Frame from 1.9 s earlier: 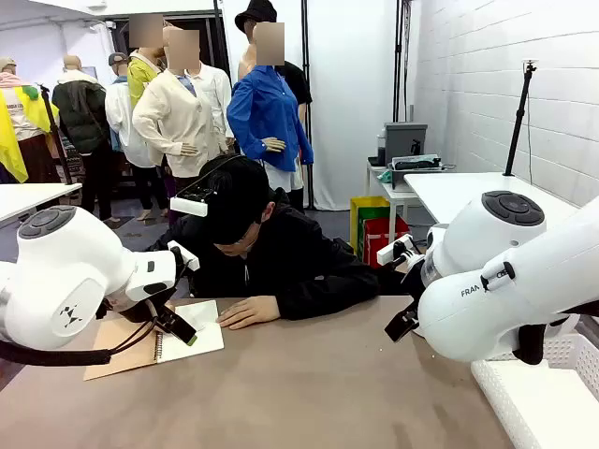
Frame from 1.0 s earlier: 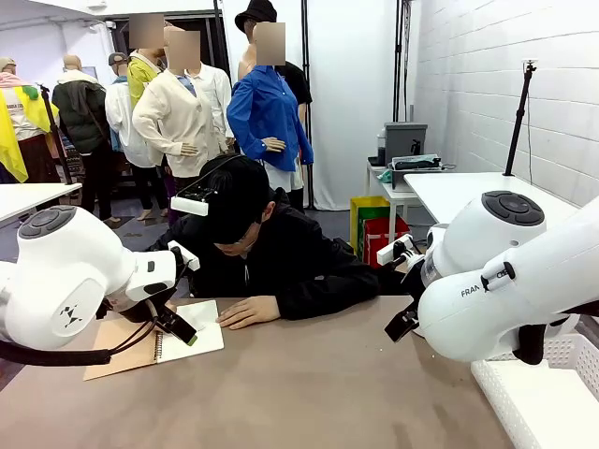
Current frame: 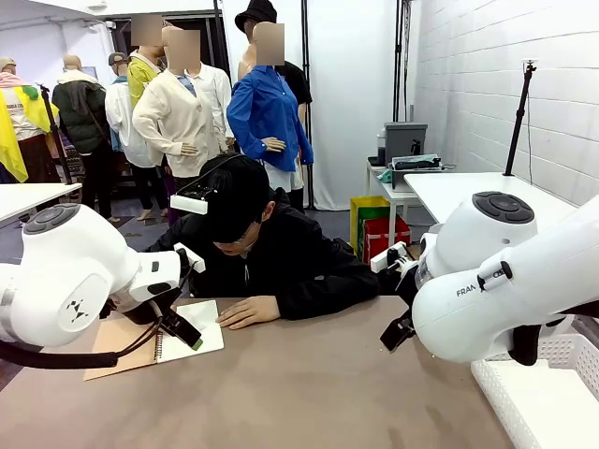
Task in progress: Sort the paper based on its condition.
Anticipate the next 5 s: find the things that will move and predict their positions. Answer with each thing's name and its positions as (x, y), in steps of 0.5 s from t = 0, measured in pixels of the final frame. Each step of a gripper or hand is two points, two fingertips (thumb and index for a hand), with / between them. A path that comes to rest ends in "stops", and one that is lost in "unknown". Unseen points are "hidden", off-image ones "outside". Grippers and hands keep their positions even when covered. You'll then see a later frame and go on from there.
orange pencil: hidden hidden hidden (165, 310) (164, 309) (164, 309) (163, 308) (163, 308) (162, 308) (150, 307) (139, 306)
hand on the left: (176, 315)/(177, 321) (175, 315)/(178, 321) (175, 314)/(178, 320) (174, 313)/(179, 320) (174, 313)/(179, 319) (174, 312)/(179, 319) (173, 312)/(178, 319) (173, 312)/(178, 319) (172, 312)/(177, 319) (161, 313)/(164, 320) (149, 314)/(151, 321)
robot's left gripper: (202, 348)/(175, 329) (202, 349)/(179, 334) (173, 327)/(154, 309) (153, 303)/(132, 283) (156, 310)/(136, 291) (153, 301)/(134, 285) (124, 254)/(107, 241) (97, 217)/(81, 199) (96, 212)/(80, 193) (96, 212)/(81, 193) (90, 208)/(74, 189)
robot's right gripper: (420, 328)/(388, 350) (410, 346)/(376, 365) (392, 314)/(359, 334) (384, 286)/(352, 305) (385, 290)/(353, 309) (374, 283)/(341, 301) (328, 252)/(294, 268) (328, 210)/(294, 226) (342, 178)/(307, 192) stops

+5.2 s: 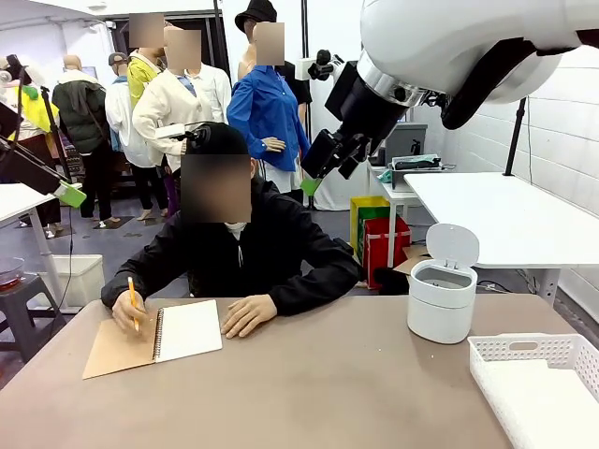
spiral notebook with tan cover: (155, 339) (175, 332) (186, 327) stops
orange pencil: (134, 306) (153, 319) (165, 327) (164, 324) stops
white sheet of notebook paper: (190, 330) (205, 328) (214, 327) (215, 327) (215, 327) (216, 327) (217, 325) (221, 320) (229, 315) (238, 311) (239, 310)
hand on the left: (144, 314)/(146, 321) (162, 325)/(160, 338) (173, 332)/(169, 347) (174, 330)/(170, 345) (174, 329)/(171, 343) (178, 328)/(172, 342) (186, 326)/(173, 341) (187, 325)/(175, 341) (187, 325)/(175, 340) stops
hand on the right: (228, 308)/(222, 330) (209, 327)/(204, 347) (198, 337)/(193, 355) (199, 334)/(194, 351) (200, 330)/(194, 347) (210, 326)/(202, 341) (230, 320)/(221, 332) (238, 311)/(227, 324) (246, 308)/(235, 322) (258, 310)/(245, 325) (258, 309)/(243, 323)

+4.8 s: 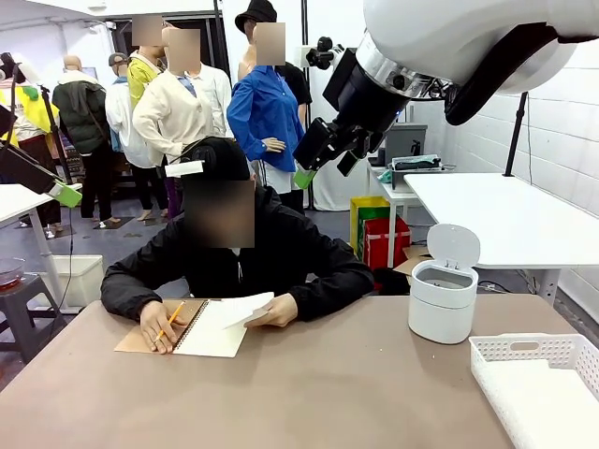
orange pencil: (168, 323) (168, 320) (216, 265) (212, 270) (222, 271) (199, 263) (184, 277) (182, 281) (182, 281) (181, 284) (195, 285)
white sheet of notebook paper: (239, 311) (240, 308) (230, 275) (225, 266) (232, 267) (280, 268) (337, 316) (351, 332) (354, 336) stops
hand on the left: (185, 323)/(175, 340) (182, 319)/(172, 338) (230, 249)/(229, 268) (209, 257)/(218, 266) (221, 256)/(227, 272) (204, 255)/(199, 264) (192, 276)/(187, 284) (190, 282)/(187, 290) (190, 282)/(187, 291) (189, 286)/(186, 295) (206, 292)/(202, 296)
hand on the right: (259, 310)/(245, 326) (256, 309)/(241, 319) (240, 251)/(238, 261) (229, 247)/(229, 273) (232, 248)/(226, 259) (276, 246)/(269, 257) (328, 309)/(335, 322) (319, 321)/(323, 337) (296, 317)/(290, 334) (257, 309)/(253, 323) (243, 308)/(239, 322)
robot's right gripper: (340, 174)/(300, 184) (340, 174)/(300, 184) (340, 174)/(300, 184) (340, 174)/(300, 184) (340, 174)/(300, 184) (340, 174)/(300, 184) (340, 174)/(300, 184) (340, 174)/(300, 184) (341, 175)/(301, 184) (368, 217)/(329, 222) (380, 265)/(341, 272)

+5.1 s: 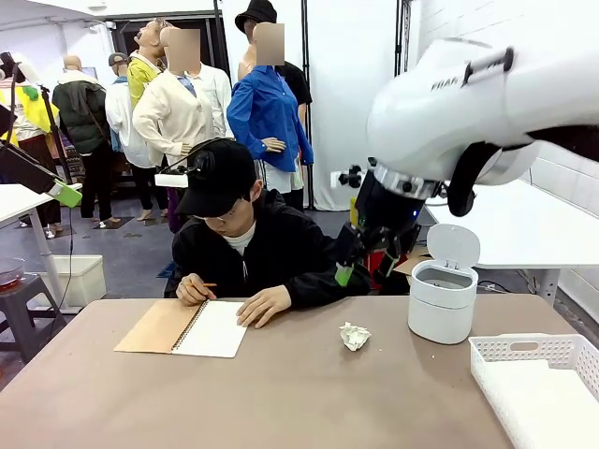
spiral notebook with tan cover: (186, 327) (186, 327) (186, 327) (186, 327) (186, 327) (186, 328) (182, 329) (173, 331) stops
orange pencil: (198, 285) (208, 270) (196, 276) (186, 276) (194, 244) (209, 205) (198, 220) (184, 270) (187, 307) (192, 310) (200, 309)
white sheet of notebook paper: (355, 337) (355, 337) (355, 337) (355, 337) (355, 337) (355, 336) (354, 335) (355, 336) (356, 337) (358, 333) (364, 307)
hand on the left: (210, 293)/(206, 296) (210, 271)/(210, 277) (203, 278)/(204, 286) (197, 276)/(198, 289) (201, 240)/(200, 248) (214, 207)/(211, 193) (207, 215)/(204, 210) (194, 256)/(198, 276) (192, 302)/(198, 314) (197, 307)/(201, 318) (206, 308)/(210, 316)
hand on the right: (241, 309)/(238, 323) (241, 308)/(239, 320) outside outside outside (293, 296)/(298, 299) (245, 300)/(246, 312) (227, 303)/(221, 316) stops
robot's right gripper: (381, 276)/(341, 283) (382, 293)/(342, 301) (382, 311)/(342, 317) (380, 334)/(343, 340) (377, 344)/(344, 355) (368, 330)/(338, 345) (360, 326)/(331, 341) (364, 327)/(336, 343) (365, 332)/(341, 347) (363, 334)/(344, 344) (372, 308)/(351, 316)

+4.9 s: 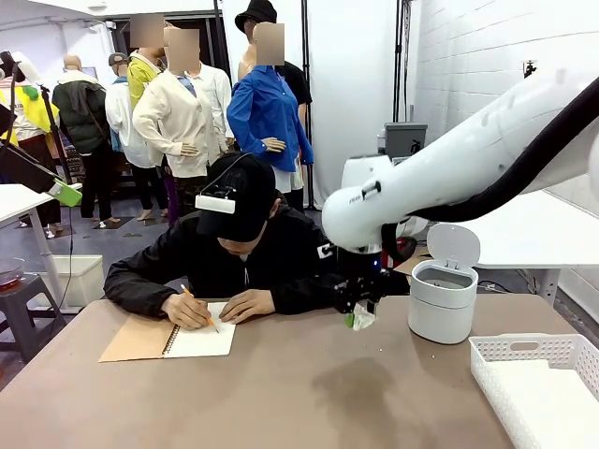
white sheet of notebook paper: (361, 317) (378, 269) (406, 239) (428, 239) (446, 245) (445, 274) (453, 285) stops
robot's right gripper: (370, 317)/(349, 325) (386, 265)/(363, 272) (418, 235)/(394, 242) (448, 230)/(422, 238) (458, 242)/(432, 250) (466, 238)/(428, 250) (465, 236)/(426, 248) (462, 233)/(422, 246) (459, 234)/(420, 246) (401, 222)/(362, 231) (349, 188)/(313, 195)

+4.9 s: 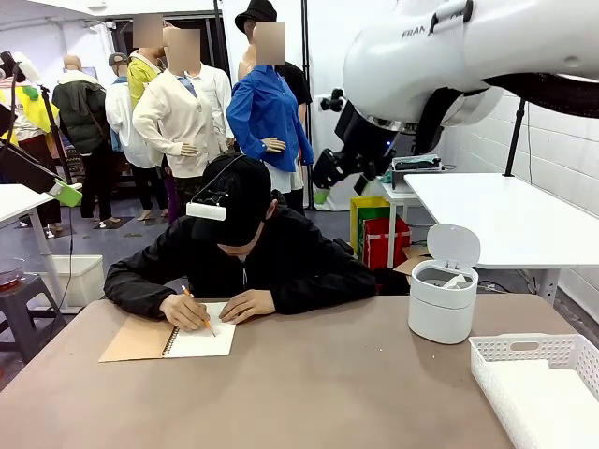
orange pencil: (198, 311) (190, 314) (184, 312) (184, 307) (186, 302) (187, 302) (187, 304) (157, 303) (143, 317) (149, 326) (153, 329)
hand on the left: (204, 310)/(208, 319) (195, 312)/(198, 323) (190, 311)/(192, 322) (190, 307)/(192, 318) (193, 303)/(196, 313) (193, 302)/(197, 312) (193, 304)/(197, 314) (165, 303)/(167, 315) (153, 316)/(152, 330) (160, 328)/(160, 340) (165, 332)/(162, 344)
hand on the right: (227, 305)/(220, 317) (227, 305)/(220, 317) (227, 305)/(220, 317) (227, 305)/(220, 317) (227, 305)/(220, 317) (227, 305)/(220, 317) (227, 305)/(220, 317) (229, 306)/(222, 319) (209, 326)/(208, 345) (200, 337)/(199, 356) (207, 335)/(208, 347)
robot's right gripper: (356, 194)/(319, 201) (338, 172)/(303, 176) (330, 167)/(295, 170) (334, 167)/(298, 173) (338, 174)/(303, 180) (338, 172)/(302, 178) (335, 171)/(299, 176) (325, 167)/(288, 173) stops

